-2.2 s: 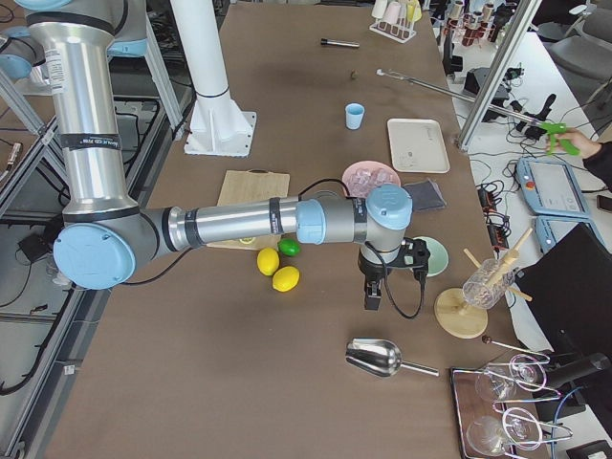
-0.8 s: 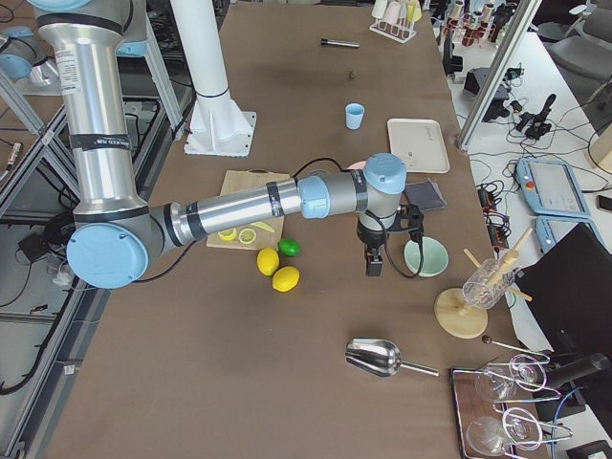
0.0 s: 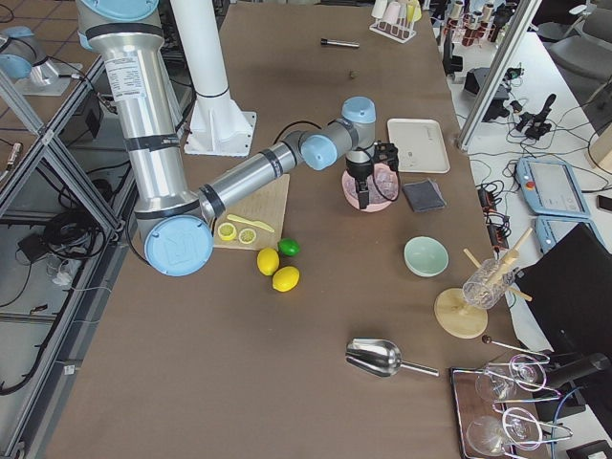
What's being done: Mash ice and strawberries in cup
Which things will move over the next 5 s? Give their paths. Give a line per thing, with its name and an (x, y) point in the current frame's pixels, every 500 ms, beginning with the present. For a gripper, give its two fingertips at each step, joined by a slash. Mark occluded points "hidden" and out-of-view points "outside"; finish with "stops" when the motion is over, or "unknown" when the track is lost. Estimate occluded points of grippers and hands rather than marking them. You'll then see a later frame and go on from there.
clear ice cube: (382, 176) (382, 176) (382, 176) (382, 176) (382, 176) (382, 176) (382, 176) (381, 173) (380, 166) (379, 159) (373, 143)
robot's right gripper: (359, 186)/(363, 208) (356, 166)/(358, 185) (360, 161)/(360, 178) (363, 167)/(372, 182) (372, 170)/(389, 181) (374, 172)/(394, 180) (377, 174)/(393, 181) (376, 175)/(388, 180) (379, 176)/(384, 178) (381, 166)/(385, 169) (371, 139)/(374, 143)

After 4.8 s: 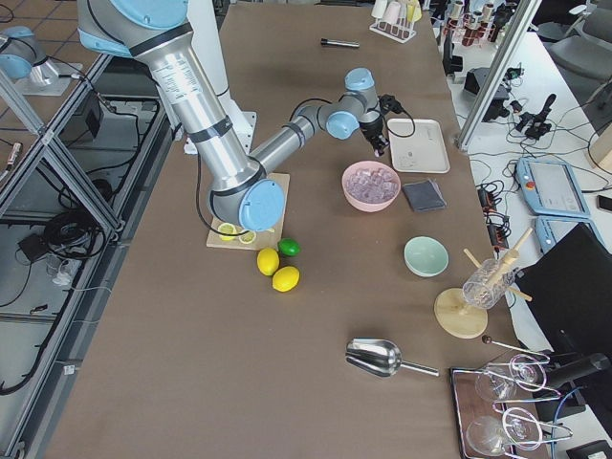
clear ice cube: (379, 155) (365, 128) (353, 103) (356, 105) (358, 107) hidden hidden hidden hidden hidden hidden
robot's right gripper: (378, 152)/(381, 155) (361, 123)/(363, 126) (352, 100)/(353, 104) (354, 100)/(356, 103) (356, 102)/(358, 106) (350, 100)/(354, 107) (349, 100)/(358, 113) (357, 124)/(366, 139) (373, 154)/(384, 167) (379, 171)/(395, 177) (379, 180)/(395, 183)

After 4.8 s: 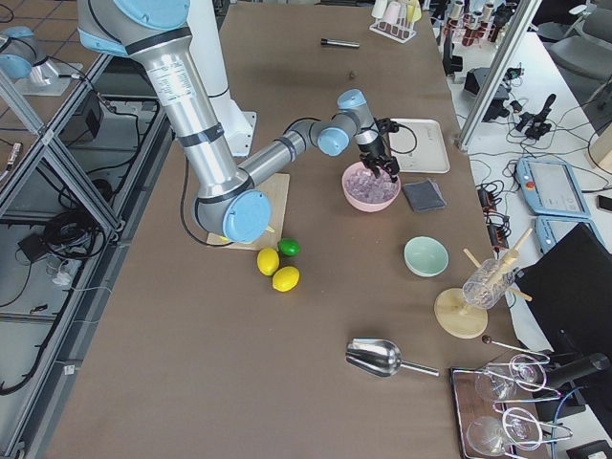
clear ice cube: (385, 185) (385, 185) (385, 185) (385, 186) (382, 176) (378, 162) (363, 137) (344, 111) (345, 108) (348, 107) (351, 107)
robot's right gripper: (379, 177)/(395, 181) (379, 181)/(393, 184) (380, 185)/(391, 187) (381, 186)/(389, 188) (384, 180)/(389, 181) (379, 161)/(384, 163) (356, 122)/(358, 125) (339, 103)/(341, 107) (345, 99)/(347, 102) (351, 100)/(353, 104) (351, 102)/(352, 106)

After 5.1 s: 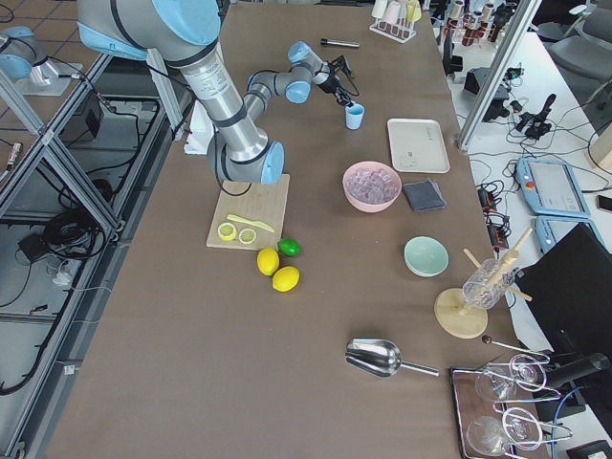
robot's right gripper: (351, 102)/(352, 106) (349, 100)/(352, 110) (346, 106)/(353, 118) (357, 126)/(368, 136) (363, 156)/(378, 165) (360, 167)/(378, 176) (364, 163)/(382, 172) (366, 173)/(386, 181) (362, 178)/(381, 185) (368, 180)/(387, 190) (381, 166)/(391, 184)

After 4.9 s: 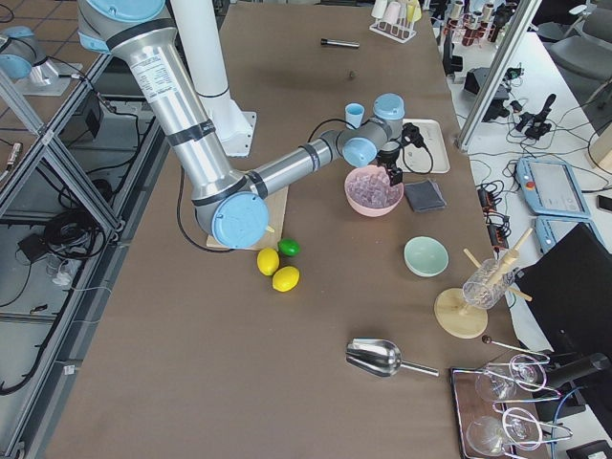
robot's right gripper: (380, 167)/(392, 185) (382, 165)/(383, 186) (377, 160)/(370, 179) (366, 167)/(359, 182) (367, 172)/(362, 183) (370, 170)/(364, 181) (373, 168)/(366, 178) (369, 173)/(364, 181) (367, 175)/(363, 181) (365, 176)/(361, 182) (365, 179)/(363, 183)

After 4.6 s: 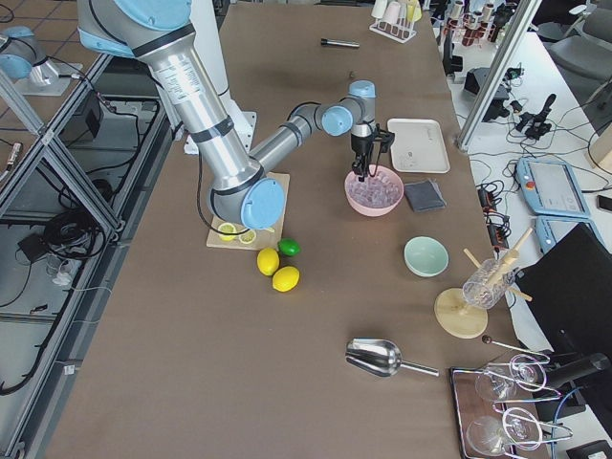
clear ice cube: (362, 182) (367, 166) (372, 150) (371, 131) (365, 110) (361, 107) (357, 106) hidden hidden hidden hidden
robot's left gripper: outside outside outside outside outside outside outside outside outside (363, 7)/(365, 14) (375, 34)/(375, 42)
robot's right gripper: (364, 177)/(361, 182) (366, 180)/(364, 183) (374, 161)/(372, 164) (377, 120)/(375, 124) (367, 106)/(367, 109) (363, 100)/(363, 103) (360, 98)/(360, 105) (371, 104)/(371, 119) (395, 150)/(402, 169) (401, 216)/(415, 241) (373, 281)/(385, 316)

